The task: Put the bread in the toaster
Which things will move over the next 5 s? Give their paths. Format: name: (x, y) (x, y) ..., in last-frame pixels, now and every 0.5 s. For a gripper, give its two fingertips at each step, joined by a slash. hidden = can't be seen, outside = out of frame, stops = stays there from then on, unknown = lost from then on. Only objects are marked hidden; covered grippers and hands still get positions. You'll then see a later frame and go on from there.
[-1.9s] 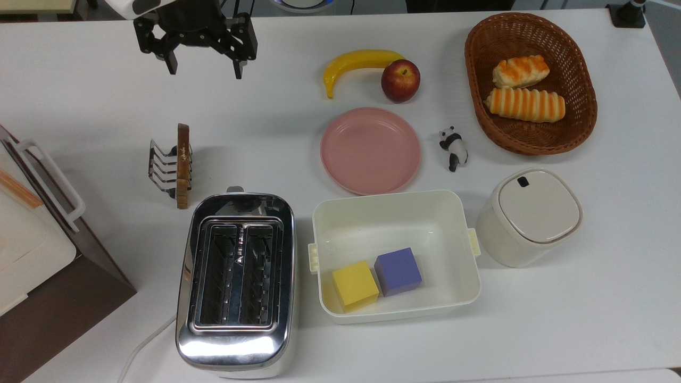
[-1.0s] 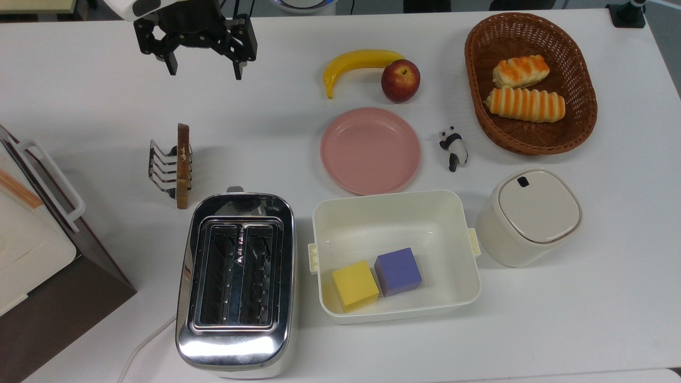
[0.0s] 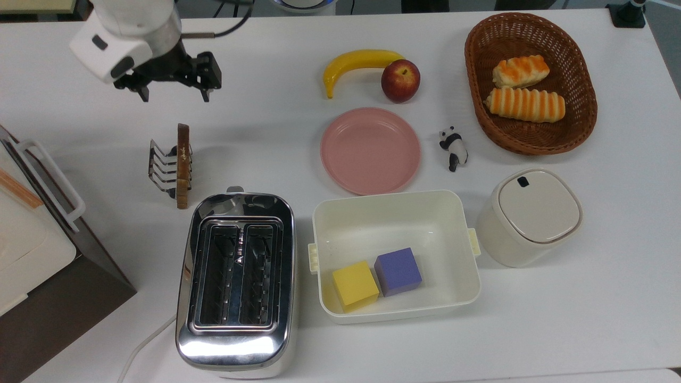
slice of bread: (184, 166) (184, 166) (184, 166) (183, 166) (179, 167) (168, 168) (155, 164) (147, 173) (159, 213) (184, 243) (201, 255)
gripper: (150, 97)/(205, 98) (154, 120)/(206, 120) (160, 131)/(201, 130) (173, 132)/(188, 132) (176, 132)/(184, 132) (167, 131)/(175, 131) (151, 116)/(160, 117) (144, 123)/(155, 124) (156, 156)/(165, 157) (195, 185)/(205, 186) (214, 201)/(224, 202)

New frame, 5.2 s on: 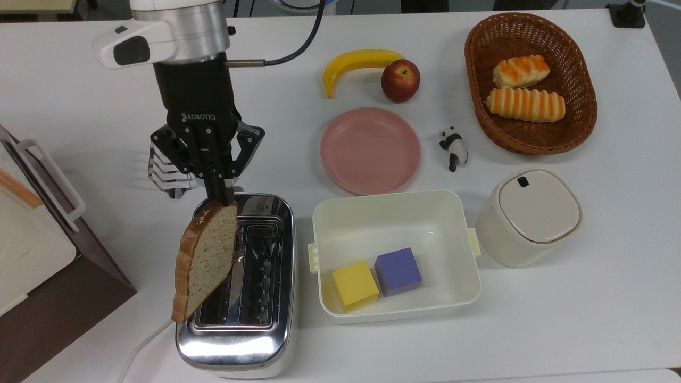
slice of bread: (206, 257) (212, 259) (218, 253) (222, 242) (222, 248) (222, 259) stops
gripper: (217, 203)/(226, 204) (224, 206)/(234, 207) (239, 204)/(249, 204) (248, 188)/(259, 189) (247, 188)/(258, 189) (224, 183)/(271, 185) (215, 181)/(267, 184) (203, 187)/(263, 191) (200, 211)/(245, 215) (216, 215)/(227, 216) (217, 215)/(224, 215)

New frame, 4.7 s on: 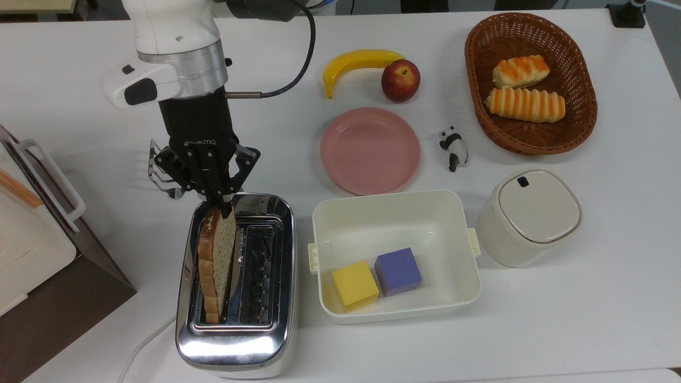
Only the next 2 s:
slice of bread: (218, 260) (218, 261) (225, 270) (228, 275) (228, 276)
gripper: (218, 215)/(224, 215) (219, 215)/(226, 215) (203, 221)/(226, 222) (185, 211)/(249, 214) (188, 164)/(253, 166)

